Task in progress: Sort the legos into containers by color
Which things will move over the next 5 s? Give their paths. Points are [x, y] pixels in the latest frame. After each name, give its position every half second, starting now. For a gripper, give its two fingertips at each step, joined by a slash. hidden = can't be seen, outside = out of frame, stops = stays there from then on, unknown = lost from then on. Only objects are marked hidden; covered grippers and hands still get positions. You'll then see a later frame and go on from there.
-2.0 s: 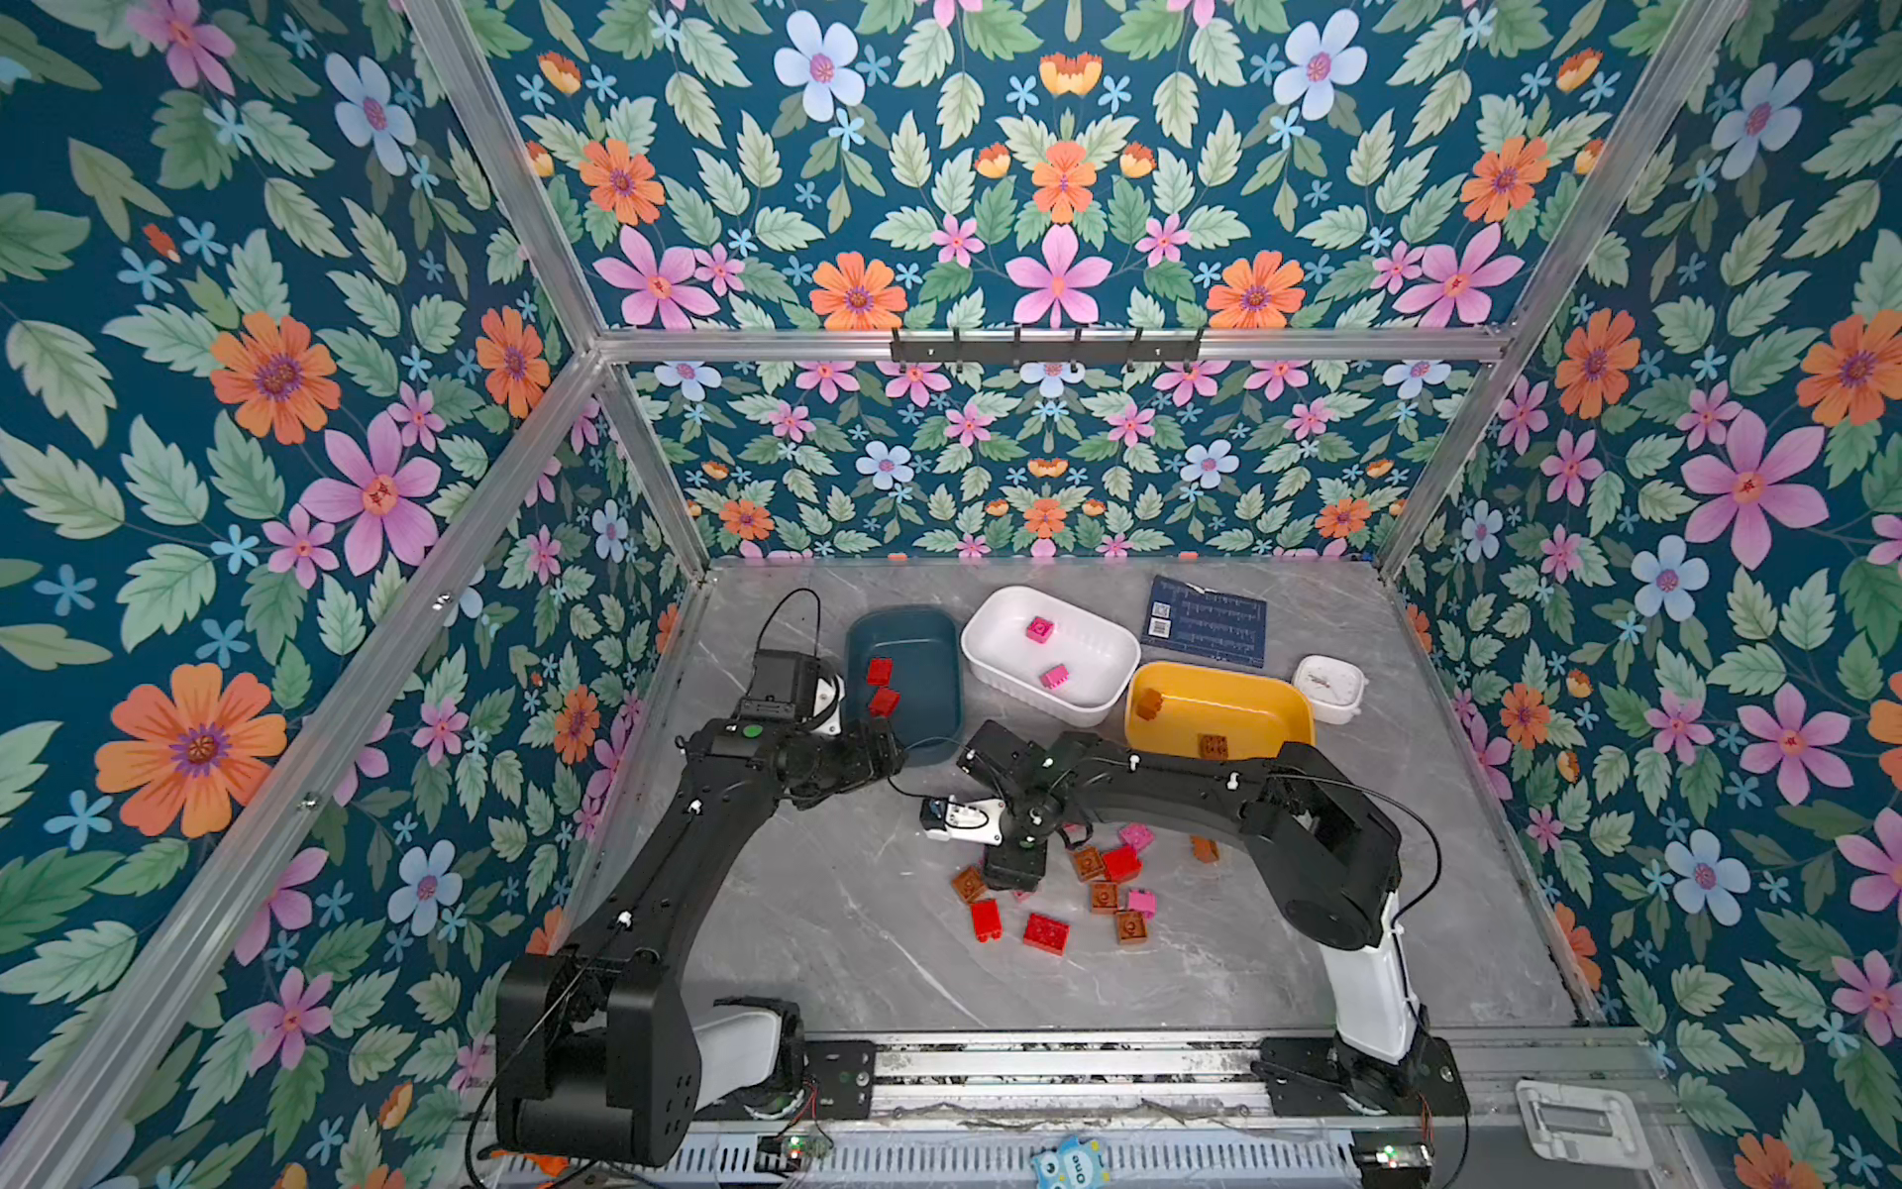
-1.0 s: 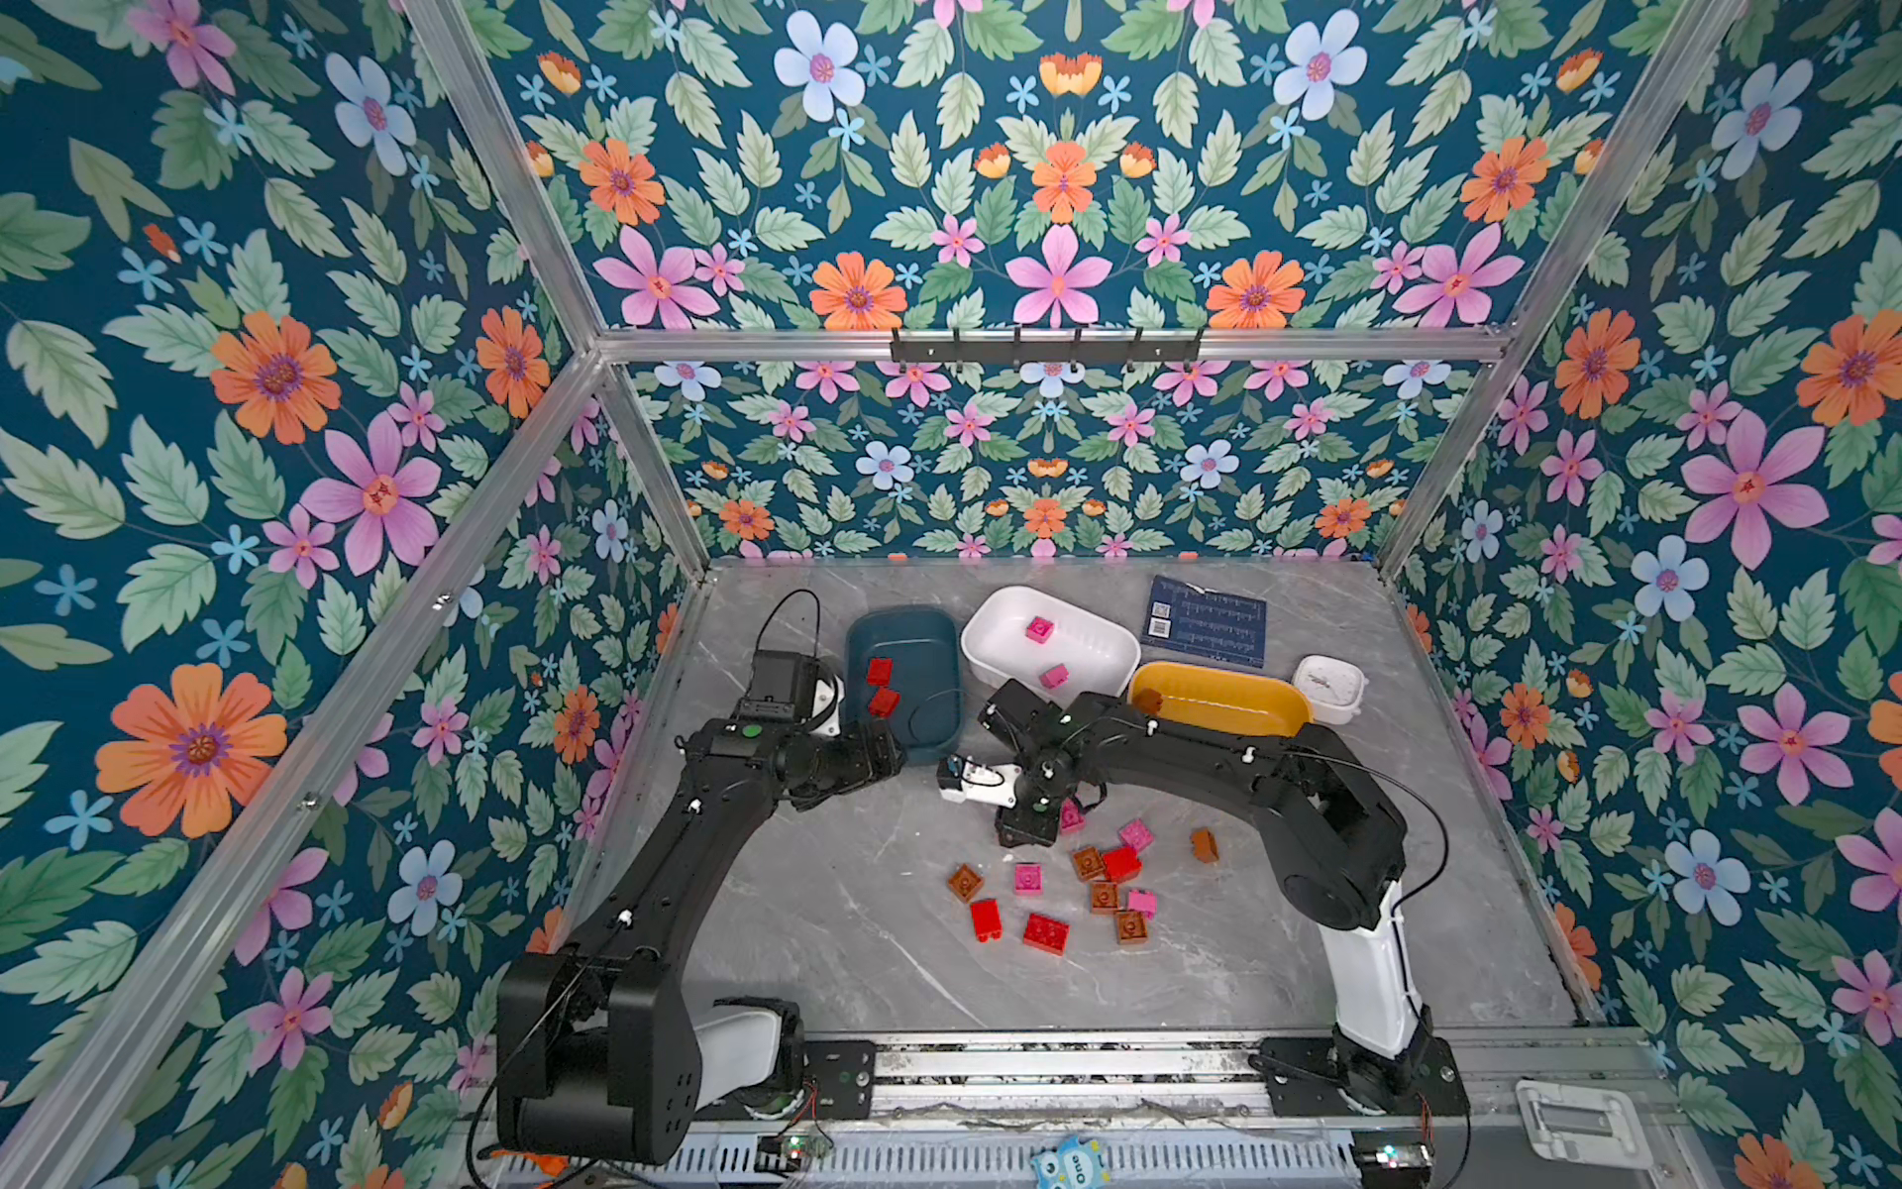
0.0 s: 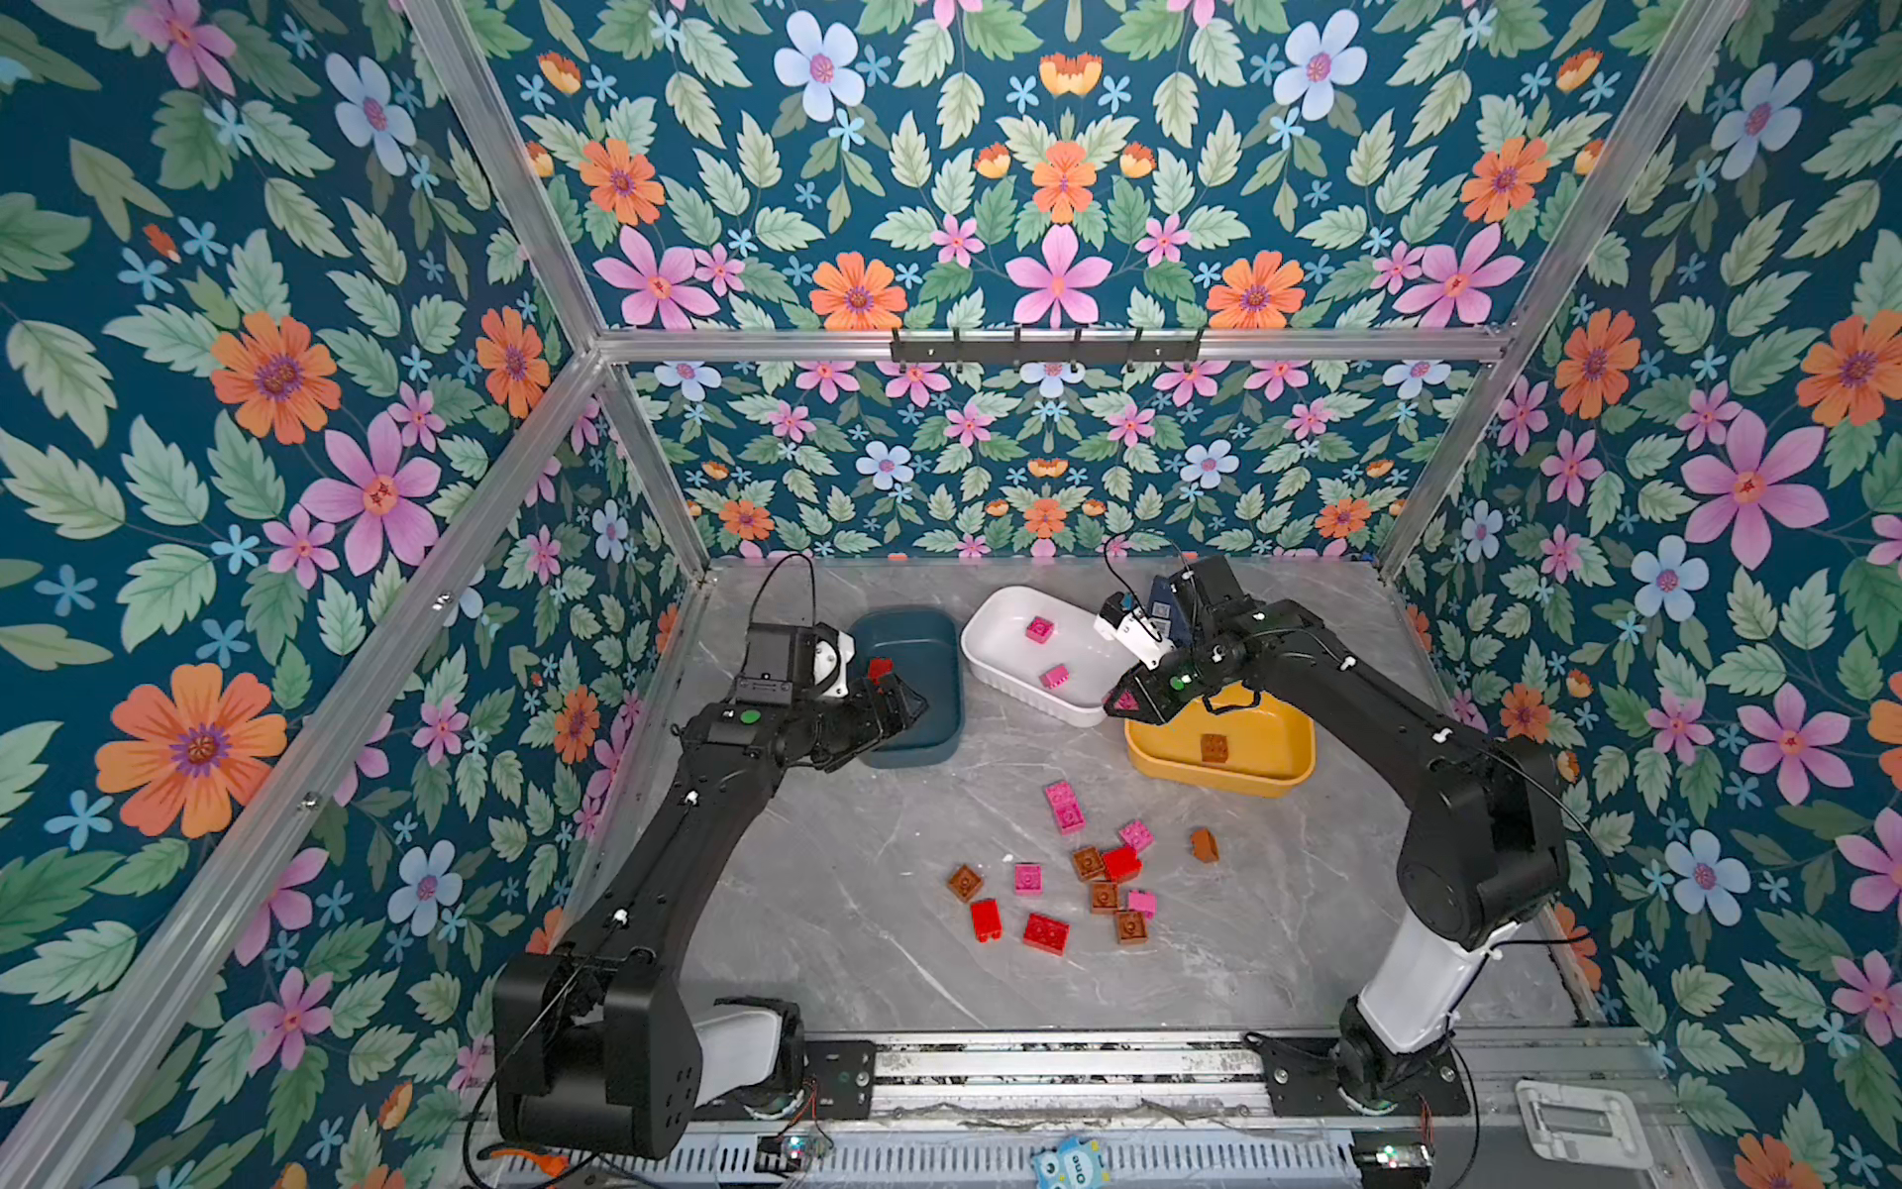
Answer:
pink lego brick: [1123, 704] [1085, 662] [1076, 648] hidden [1076, 648] stops
brown lego brick: [966, 883] [966, 883] [966, 883] [966, 883] hidden hidden hidden hidden [1159, 749] hidden hidden
robot's left gripper: [876, 733]/[926, 705] [875, 730]/[925, 702] [867, 738]/[920, 710] [849, 754]/[904, 725] [835, 776]/[890, 747] [833, 790]/[889, 759] [839, 786]/[893, 755] [861, 758]/[909, 725] [881, 741]/[926, 708] [873, 743]/[922, 712] [849, 770]/[906, 742]
robot's right gripper: [1108, 708]/[1120, 699] [1077, 660]/[1090, 652] [1060, 673]/[1091, 653] [988, 812]/[1017, 777] [964, 898]/[991, 854] [958, 899]/[976, 863] [978, 850]/[988, 832] [1117, 713]/[1133, 703] [1145, 712]/[1175, 691] [1107, 759]/[1136, 729] [1027, 914]/[1033, 861]

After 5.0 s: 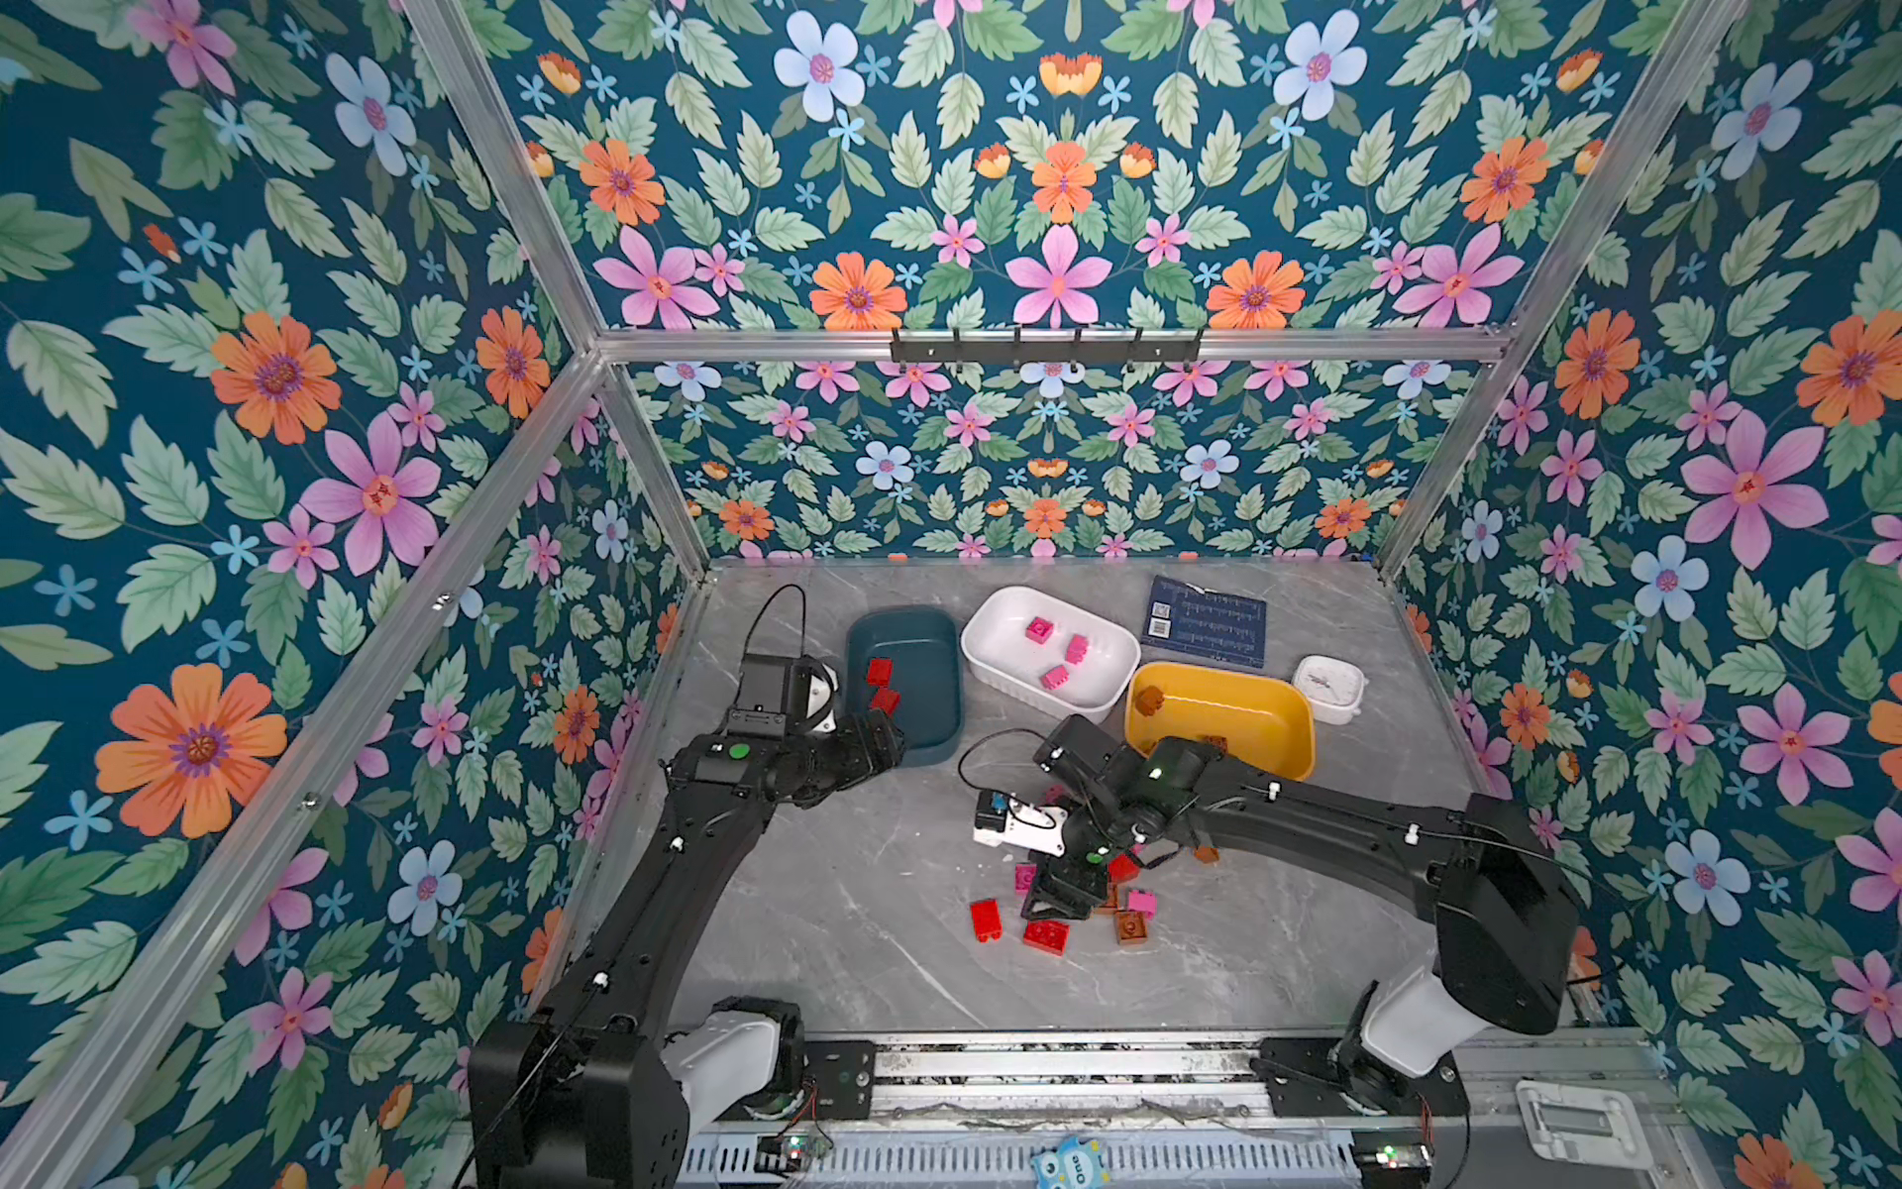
red lego brick: [987, 919] [987, 919] hidden hidden hidden hidden hidden hidden [924, 707] stops
robot's left gripper: [849, 770]/[906, 742] [838, 788]/[896, 761] [833, 799]/[889, 768] [833, 801]/[890, 771] [834, 803]/[891, 775] [833, 812]/[891, 785] [832, 817]/[891, 789] [835, 802]/[893, 774] [839, 776]/[896, 748] stops
robot's right gripper: [1027, 914]/[1033, 861] [975, 930]/[997, 889] [975, 933]/[1007, 899] [977, 932]/[1007, 900] [963, 924]/[994, 891] [990, 930]/[1018, 897] [989, 916]/[1009, 893] [990, 869]/[1005, 855] [957, 745]/[972, 734] [906, 709]/[932, 693] [958, 741]/[989, 717]

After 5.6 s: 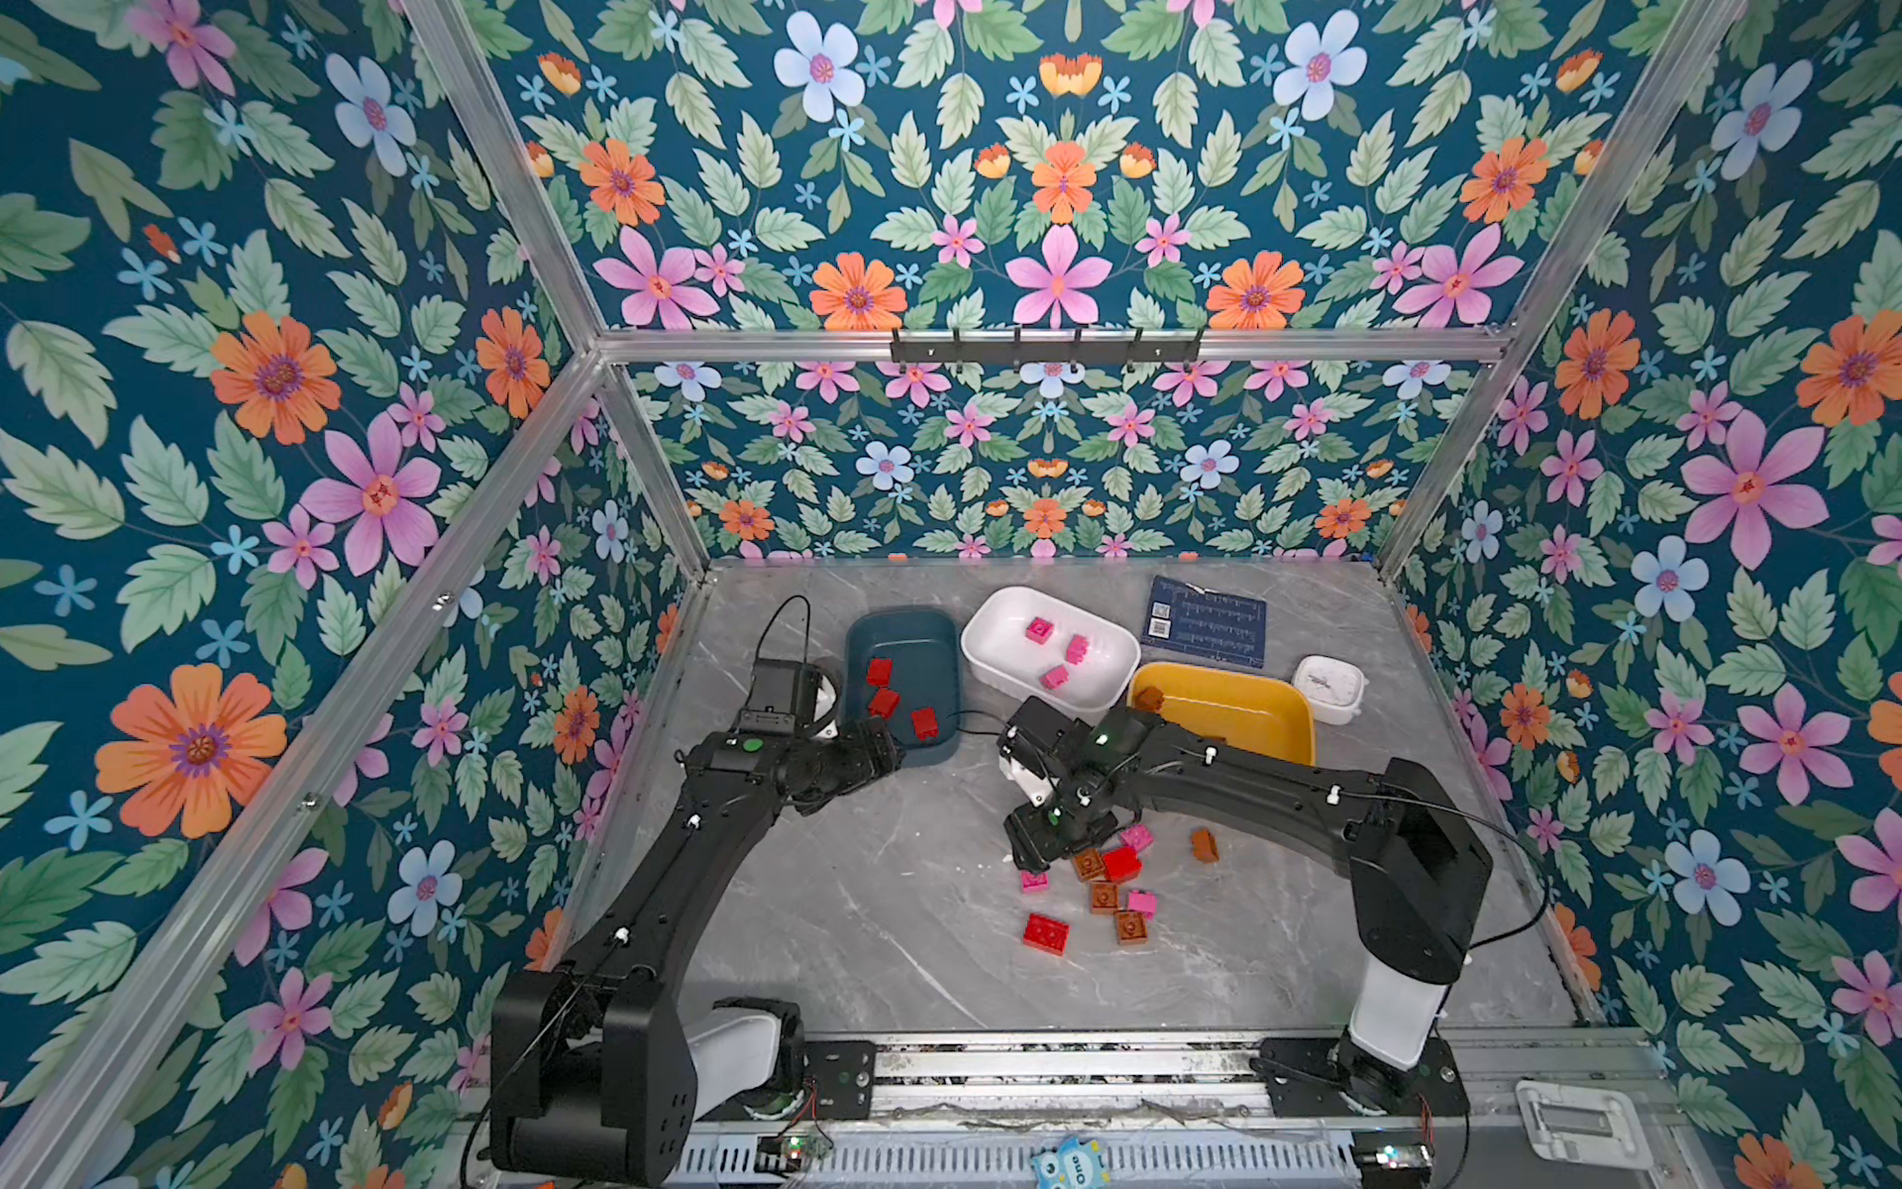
pink lego brick: [1031, 874] [1031, 874] hidden hidden hidden [1088, 675] hidden hidden hidden hidden [1097, 690]
robot's left gripper: [845, 780]/[901, 751] [845, 789]/[901, 760] [845, 792]/[901, 765] [858, 773]/[910, 744] [877, 746]/[924, 713] stops
robot's right gripper: [1019, 863]/[1060, 842] [1012, 879]/[1048, 863] [1027, 886]/[1046, 876] [1046, 781]/[1065, 774] [1072, 666]/[1089, 661] [1065, 663]/[1099, 654] [1045, 767]/[1083, 751] [1049, 798]/[1081, 783] [1054, 794]/[1071, 786] [1058, 713]/[1076, 706] [1086, 649]/[1103, 644]

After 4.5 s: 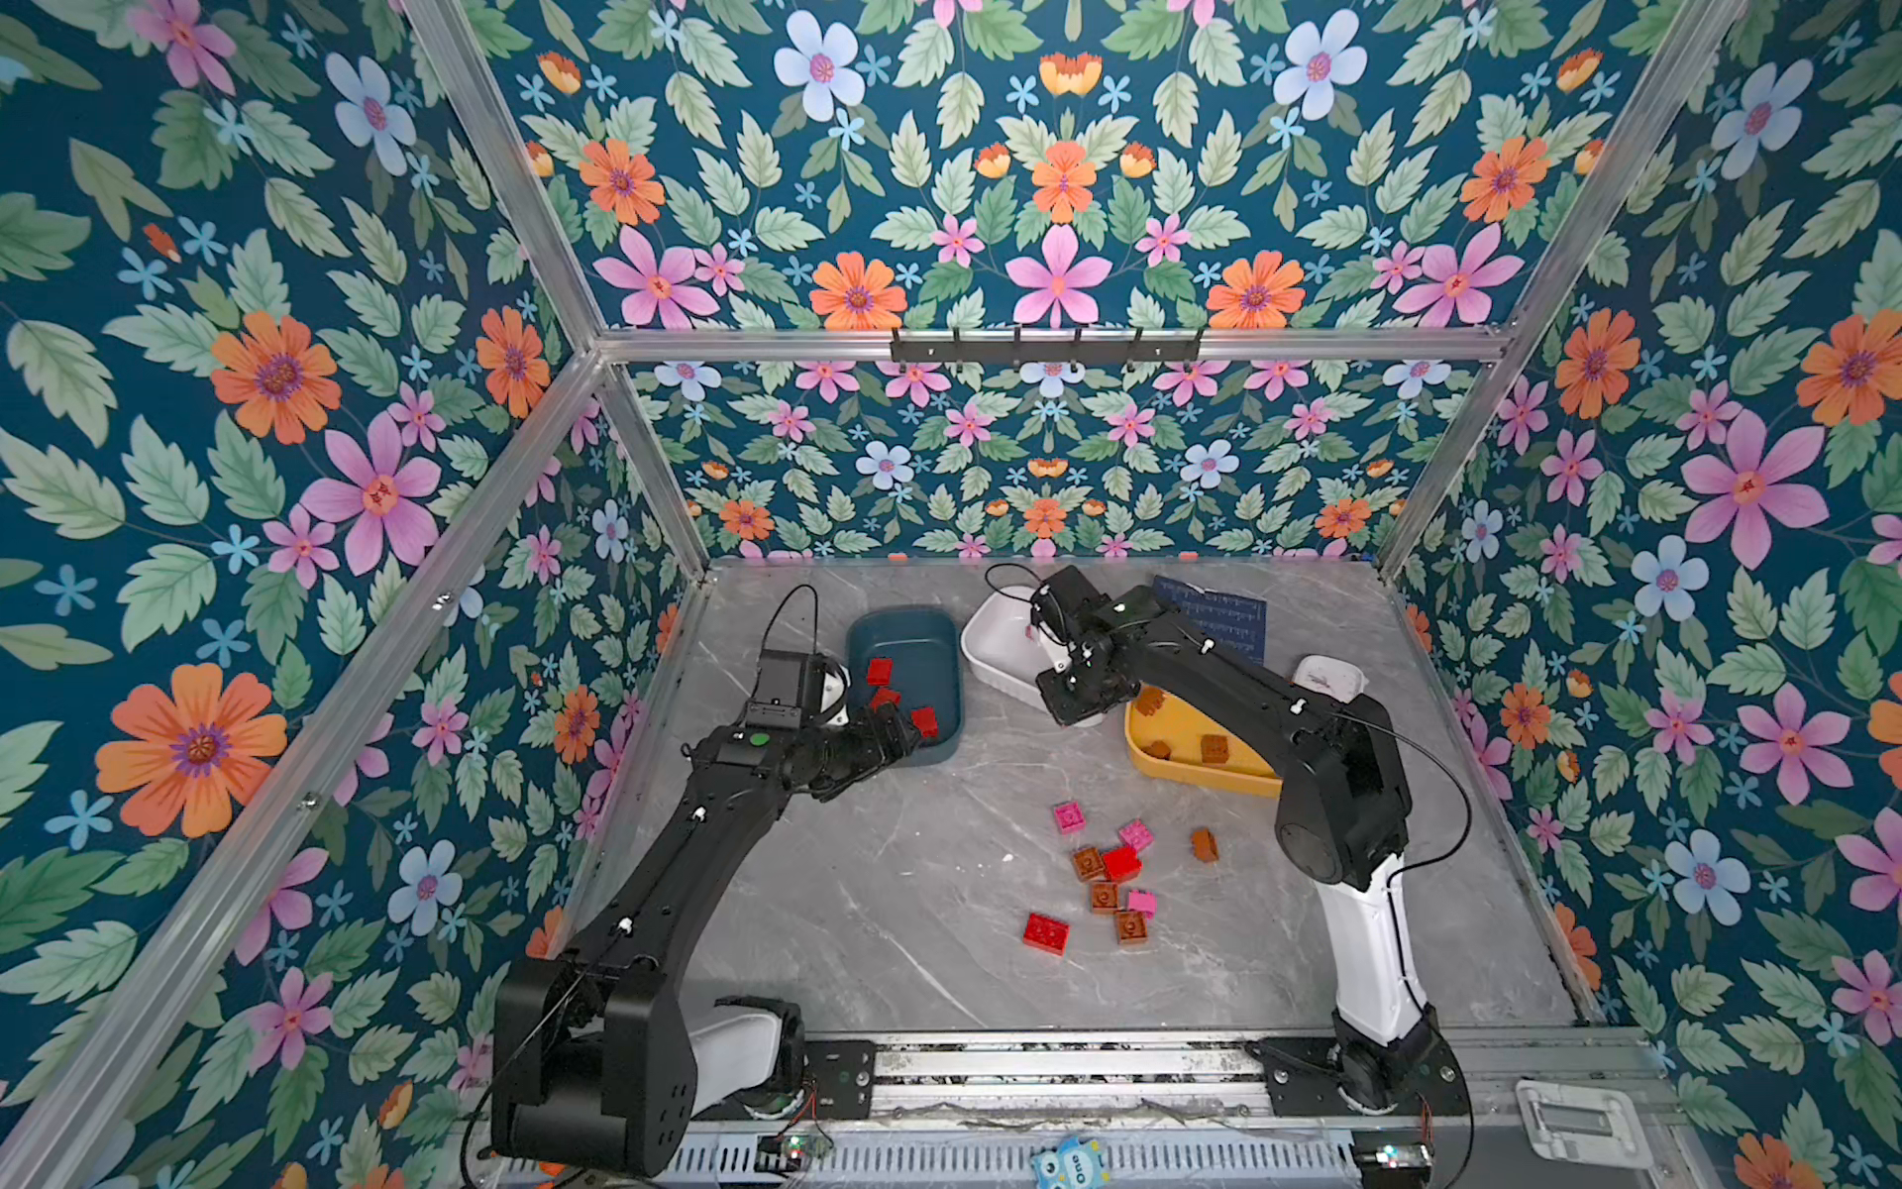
pink lego brick: [1070, 817] [1070, 817] [1070, 817] [1070, 817] hidden hidden hidden [1056, 677] stops
robot's right gripper: [1058, 713]/[1076, 706] [1086, 649]/[1103, 644] [1083, 657]/[1118, 645] [1050, 791]/[1088, 774] [1052, 829]/[1088, 813] [1061, 803]/[1078, 795] [1081, 680]/[1099, 674] [1060, 674]/[1089, 666] [1054, 709]/[1090, 696] [1021, 874]/[1052, 844] [1035, 953]/[1058, 910]

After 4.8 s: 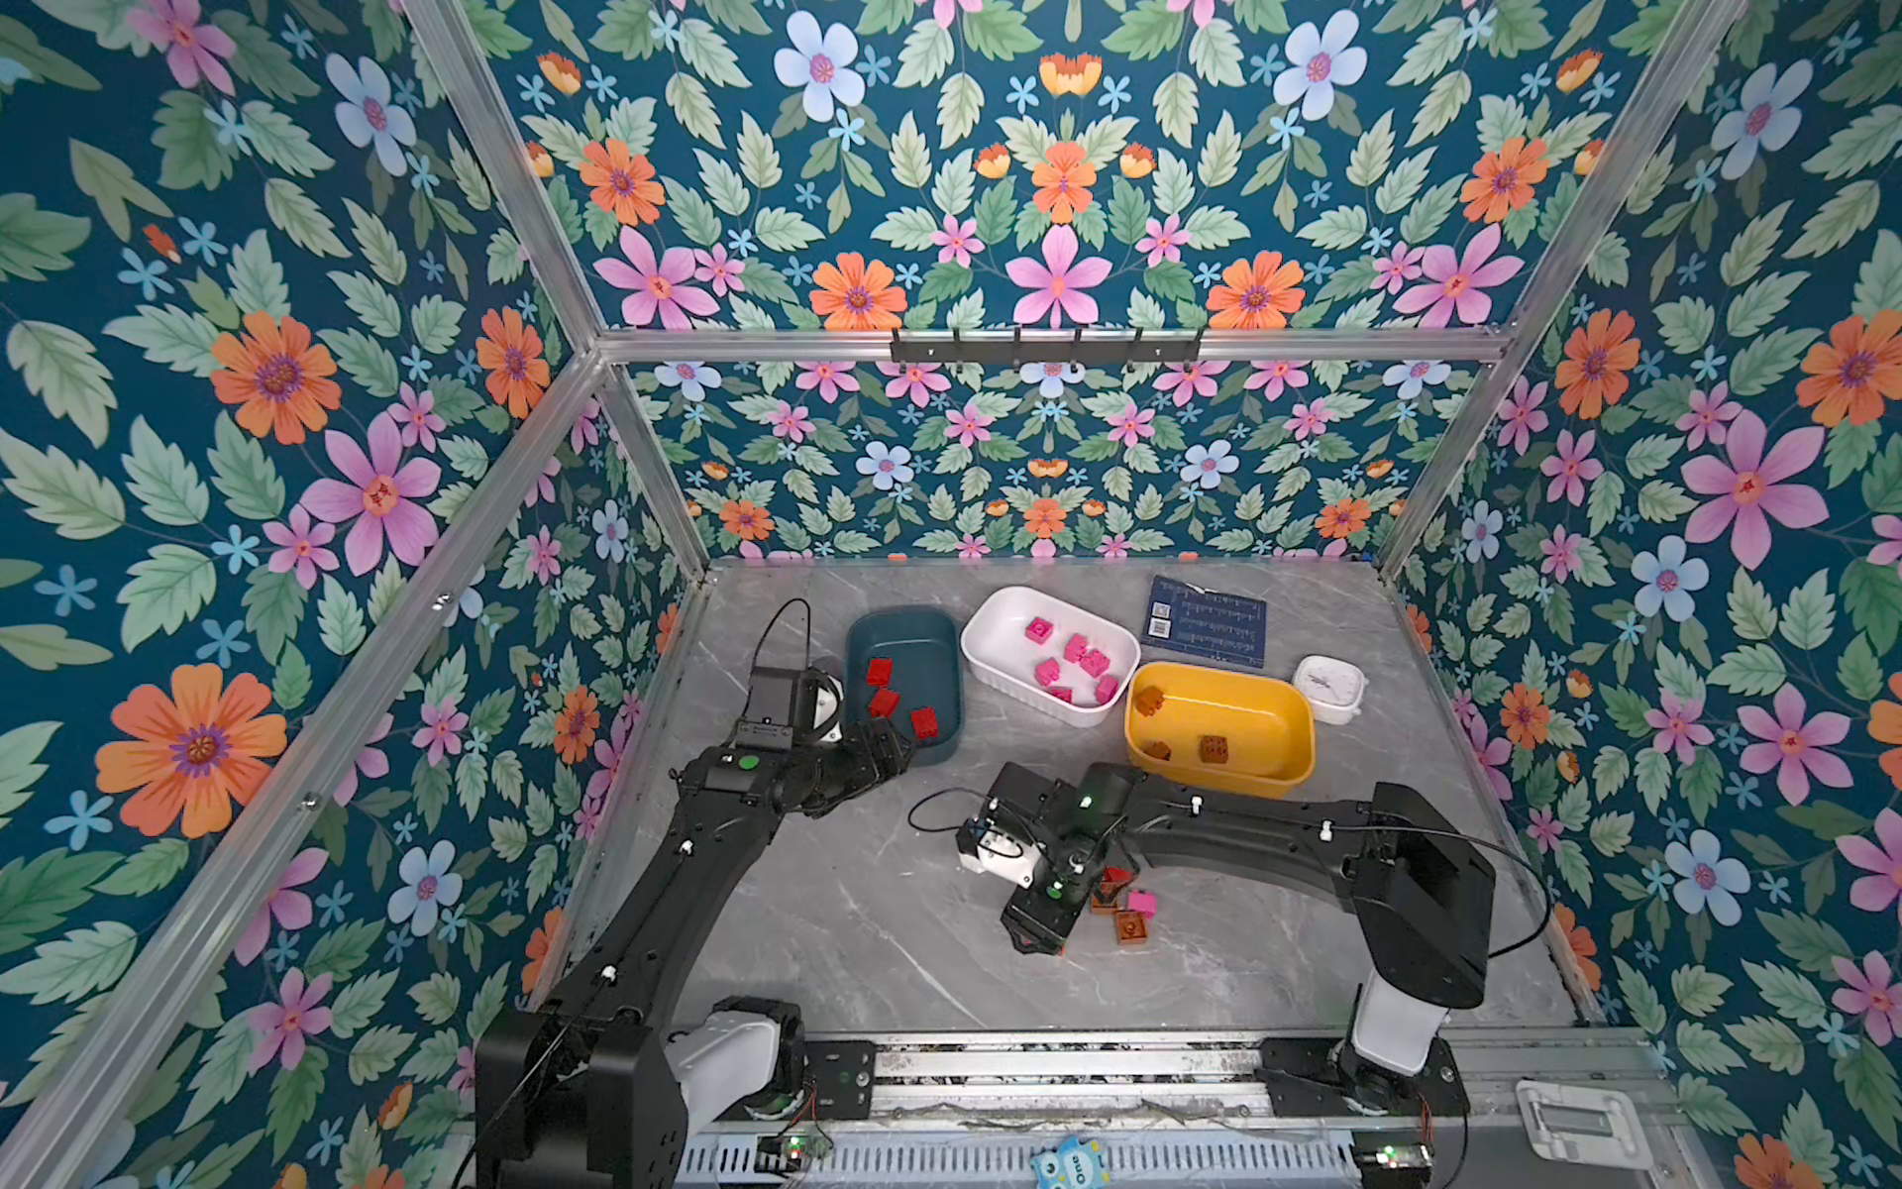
long red lego brick: hidden hidden hidden [974, 753] [923, 724] [900, 729] stops
robot's right gripper: [1022, 945]/[1045, 904] [1042, 957]/[1058, 917] [1039, 922]/[1047, 901] [969, 757]/[982, 743] [908, 718]/[921, 706] [900, 723]/[927, 702] [997, 796]/[1029, 770] [1061, 858]/[1100, 837] [1060, 875]/[1094, 854] [1051, 890]/[1083, 869] [1053, 895]/[1085, 872]

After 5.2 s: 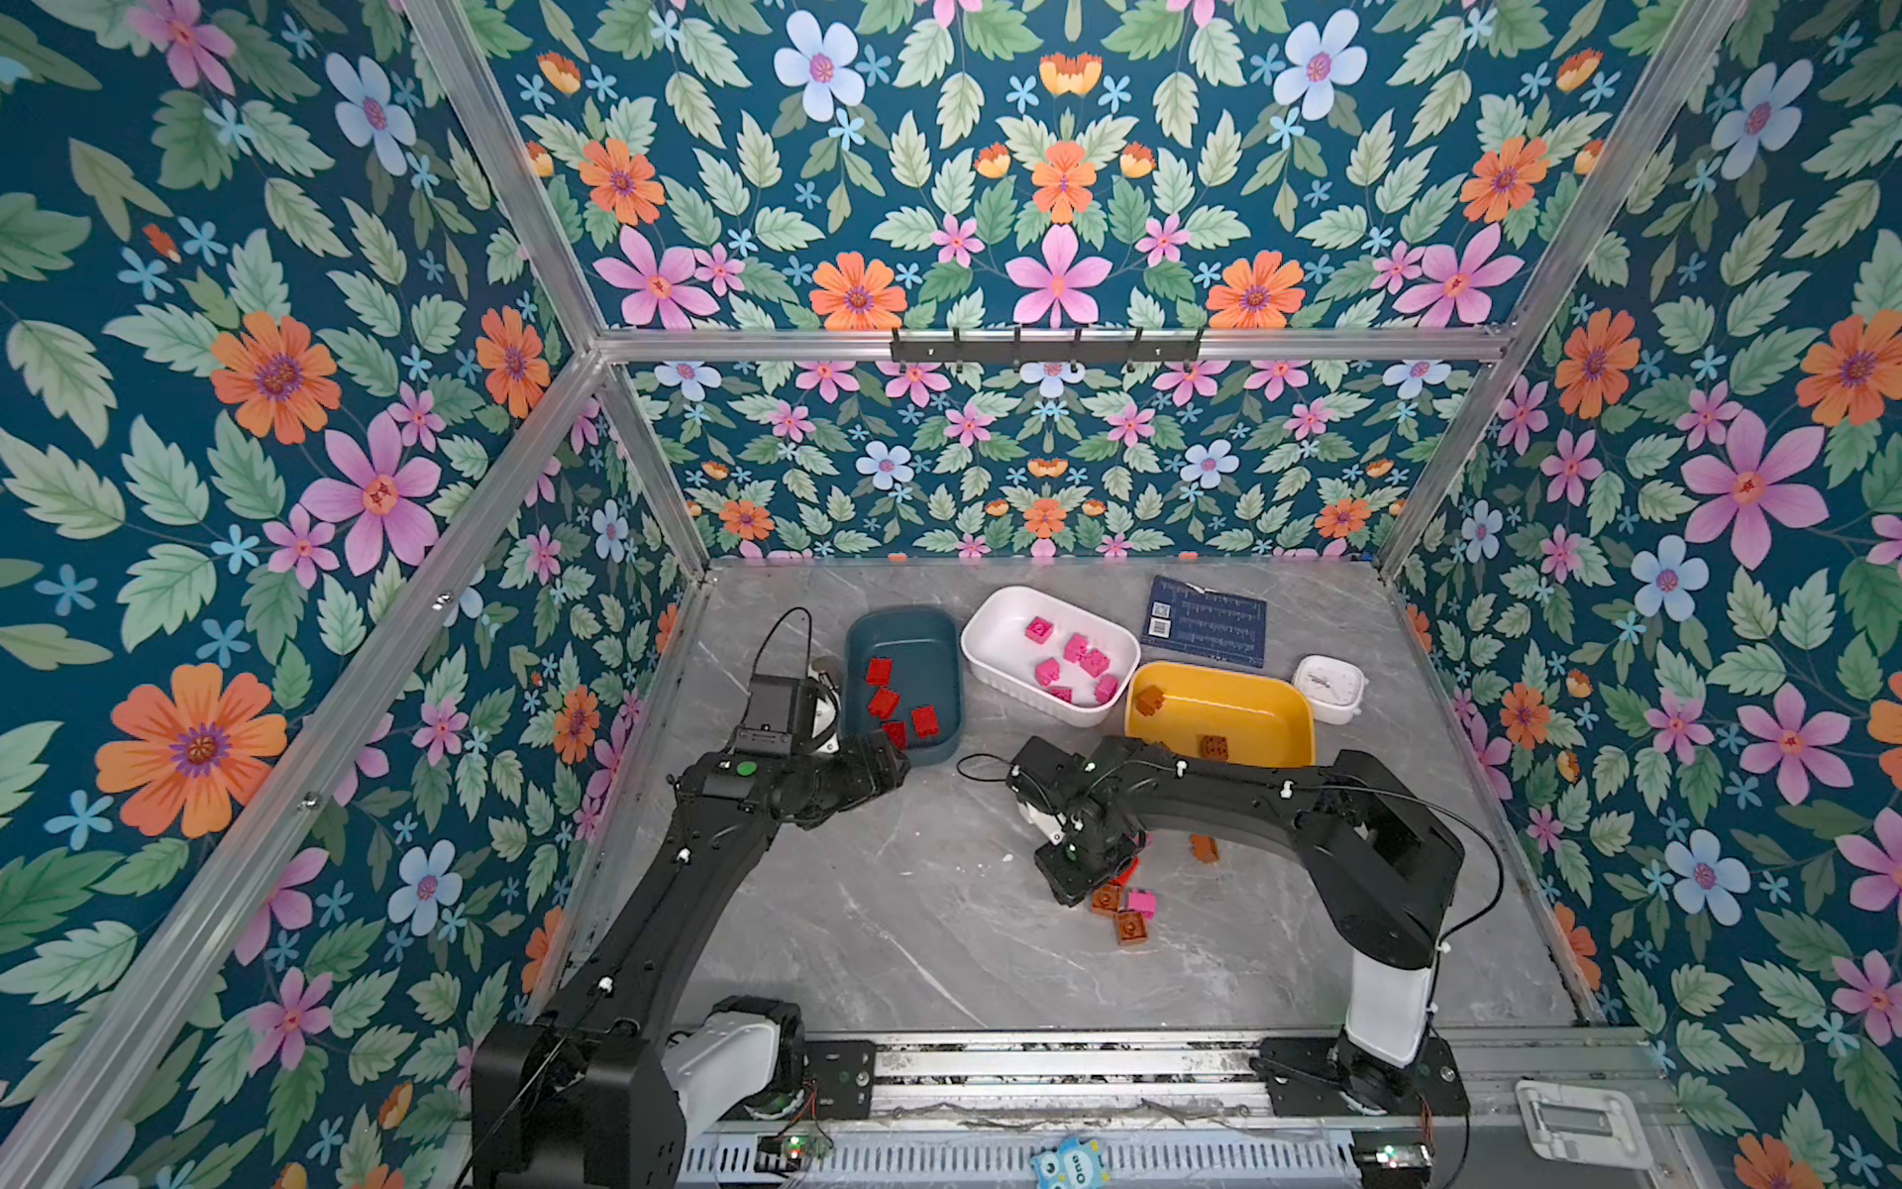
pink lego brick: [1135, 835] [1135, 835] [1135, 835] [1135, 835] [1135, 835] [1135, 835] hidden hidden hidden [1085, 693] [1082, 699]
robot's left gripper: [851, 792]/[906, 765] [850, 793]/[906, 766] [855, 784]/[909, 758] [868, 764]/[918, 734] [871, 759]/[920, 728] [869, 762]/[918, 731] [865, 770]/[916, 741] [863, 775]/[914, 747] [866, 760]/[917, 732] stops
robot's right gripper: [1060, 900]/[1088, 880] [1067, 883]/[1085, 870] [1088, 810]/[1106, 800] [1164, 725]/[1184, 720] [1141, 723]/[1177, 714] [1120, 814]/[1161, 800] [1120, 843]/[1156, 829] [1131, 838]/[1151, 829] [1110, 738]/[1129, 731] [1070, 678]/[1089, 672] [1073, 683]/[1108, 670]

